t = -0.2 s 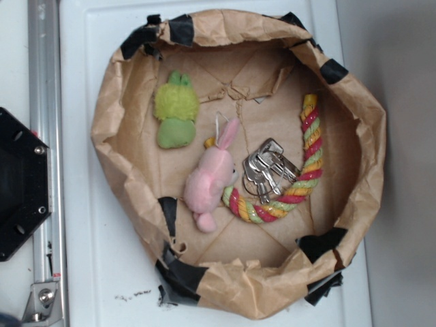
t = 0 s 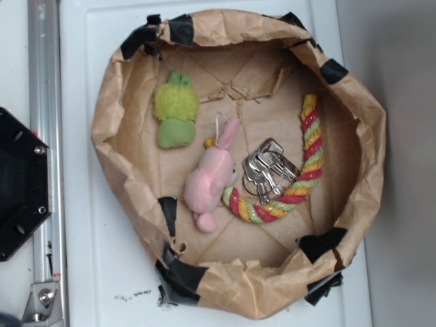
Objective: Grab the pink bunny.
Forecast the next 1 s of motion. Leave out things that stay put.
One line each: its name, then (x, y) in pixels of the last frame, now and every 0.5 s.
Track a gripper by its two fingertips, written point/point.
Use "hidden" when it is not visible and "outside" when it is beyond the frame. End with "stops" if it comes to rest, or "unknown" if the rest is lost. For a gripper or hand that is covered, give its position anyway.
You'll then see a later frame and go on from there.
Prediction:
robot's right gripper: outside (72, 126)/(74, 217) (190, 139)/(225, 197)

